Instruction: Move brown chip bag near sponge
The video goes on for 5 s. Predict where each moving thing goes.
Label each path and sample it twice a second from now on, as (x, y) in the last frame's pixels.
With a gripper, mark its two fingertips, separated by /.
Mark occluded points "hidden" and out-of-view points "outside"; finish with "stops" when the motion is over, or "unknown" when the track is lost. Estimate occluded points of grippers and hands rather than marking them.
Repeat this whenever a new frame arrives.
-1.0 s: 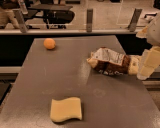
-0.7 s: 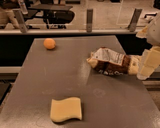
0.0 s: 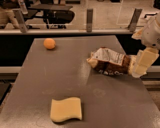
brown chip bag: (116, 63) (116, 63) (116, 63) (115, 62) (112, 61) (105, 63) (100, 67) (93, 73) (82, 80) (78, 81) (78, 83)
robot gripper: (132, 37)/(135, 76) (129, 41)/(130, 78) (125, 45)/(125, 80) (121, 51)/(120, 75) (118, 56)/(116, 66) (116, 57)/(114, 65) (112, 57)/(111, 65) (105, 60)/(105, 67) (94, 64)/(94, 72) (90, 64)/(91, 74) (86, 57)/(96, 83)

